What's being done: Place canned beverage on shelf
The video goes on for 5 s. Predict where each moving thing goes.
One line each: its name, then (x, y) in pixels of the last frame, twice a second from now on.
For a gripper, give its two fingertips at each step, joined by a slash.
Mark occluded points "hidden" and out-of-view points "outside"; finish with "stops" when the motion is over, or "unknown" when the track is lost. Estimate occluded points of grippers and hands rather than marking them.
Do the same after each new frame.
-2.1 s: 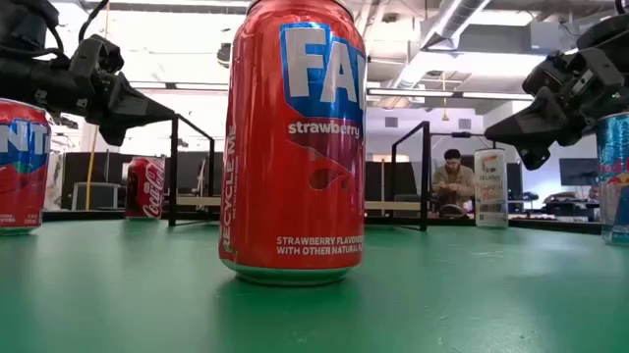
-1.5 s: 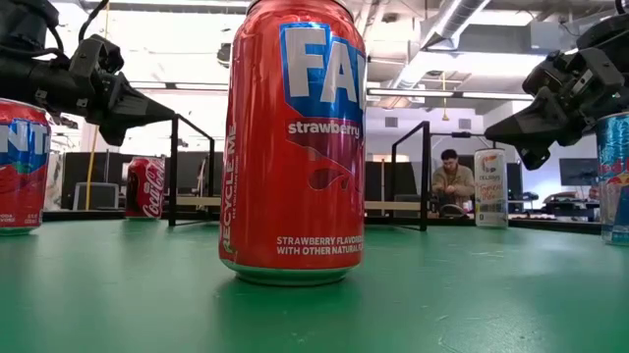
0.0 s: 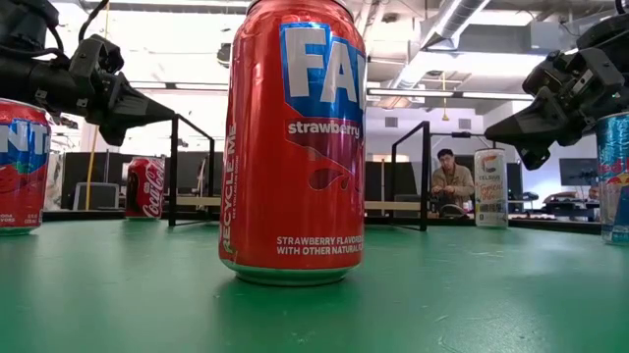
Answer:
robot's left gripper: (170, 114)/(170, 114) (170, 114)/(170, 114) (171, 109)/(171, 109) (169, 25)/(169, 25) (181, 35)/(181, 35) (203, 47)/(203, 47) (273, 68)/(267, 57) (328, 116)/(319, 93) (326, 156)/(310, 144) (318, 147)/(303, 138) (288, 94)/(288, 90)
robot's right gripper: (487, 138)/(486, 141) (487, 138)/(486, 141) (479, 104)/(477, 107) outside outside outside outside outside outside outside outside

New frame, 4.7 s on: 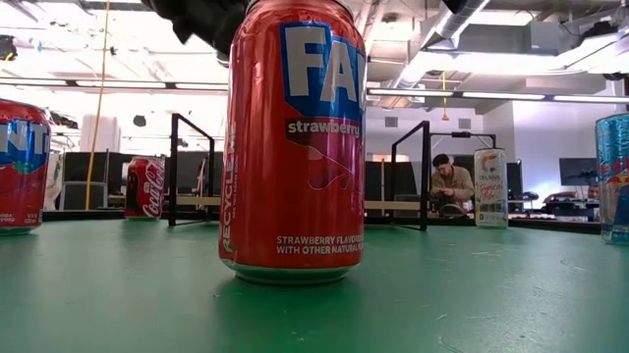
robot's left gripper: (315, 91)/(305, 79) (275, 112)/(278, 108) (262, 131)/(264, 128) (264, 143)/(263, 140) (263, 144)/(258, 142) (261, 147)/(254, 145) (258, 154)/(251, 150) (278, 116)/(274, 113) (272, 129)/(270, 131) (258, 141)/(258, 141) (256, 144)/(256, 144)

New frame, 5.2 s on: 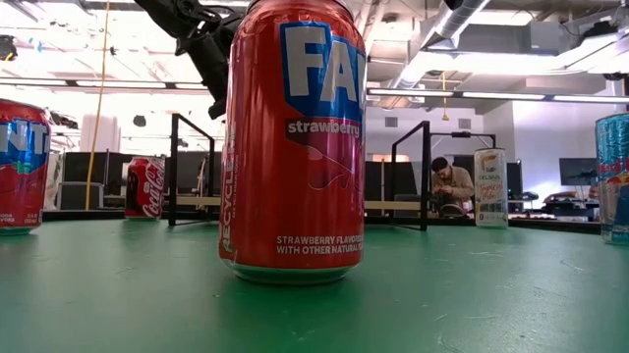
red strawberry Fanta can: (295, 139) (295, 139) (295, 139) (295, 139) (295, 139) (295, 139) (295, 139) (295, 139) (296, 140) (291, 129) (283, 88)
robot's left gripper: (257, 144)/(257, 144) (264, 128)/(264, 128) (261, 51)/(261, 51) (233, 19)/(233, 19) outside outside (101, 16)/outside (123, 35)/(87, 0) (123, 37)/outside (123, 36)/(90, 1) (121, 42)/(87, 7)
robot's right gripper: outside outside outside outside outside outside outside outside/(293, 22) (297, 23)/(279, 85) (294, 43)/(292, 99) outside/(291, 38)

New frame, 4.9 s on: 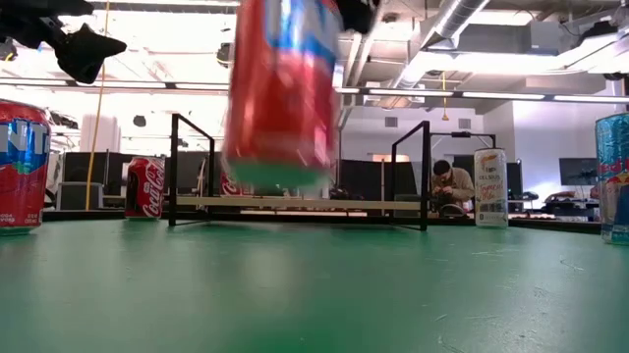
red strawberry Fanta can: (282, 85) (287, 98) (290, 120) (296, 152) (303, 164) (304, 166) (304, 166) (303, 166) (303, 166) (298, 166) (297, 166)
robot's left gripper: (122, 43)/(88, 8) (133, 53)/(113, 25) (140, 64)/(137, 40) stops
robot's right gripper: outside/(291, 54) (263, 34)/(276, 52) (291, 93)/(301, 98) (285, 127)/(297, 134) (293, 143)/(305, 150) (295, 131)/(308, 140) (332, 109)/(348, 120) (331, 148)/(333, 149) (320, 145)/(320, 145) (313, 138)/(313, 138) (319, 134)/(319, 134)

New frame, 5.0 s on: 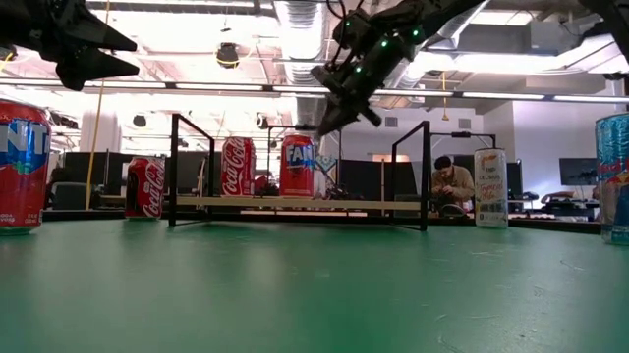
robot's left gripper: (140, 64)/(136, 44) (140, 64)/(136, 44) (140, 65)/(135, 44) (140, 64)/(135, 44) (140, 64)/(135, 44) (140, 65)/(136, 45) (140, 65)/(136, 45) (140, 65)/(136, 45) (140, 63)/(134, 42) (138, 51)/(123, 28) (136, 53)/(118, 30)
robot's right gripper: (319, 134)/(319, 134) (312, 154)/(312, 154) (308, 152)/(308, 152) (297, 139)/(297, 139) (294, 138)/(294, 138) (290, 143)/(290, 143) (281, 154)/(281, 154) (284, 154)/(285, 154) (291, 127)/(291, 128) (369, 53)/(370, 54) (472, 10)/(473, 11)

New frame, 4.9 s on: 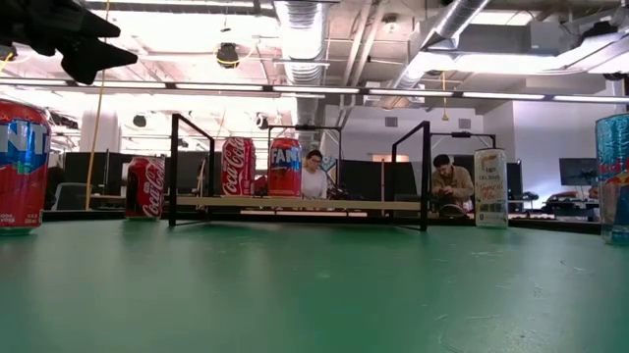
robot's left gripper: (136, 54)/(118, 30) (139, 58)/(127, 37) (156, 33)/(141, 9) outside outside outside outside outside outside outside outside
robot's right gripper: (444, 8)/(445, 9) (524, 34)/(530, 36) (533, 62)/(547, 67) (477, 63)/(487, 72) (430, 68)/(438, 77) (430, 72)/(435, 80) stops

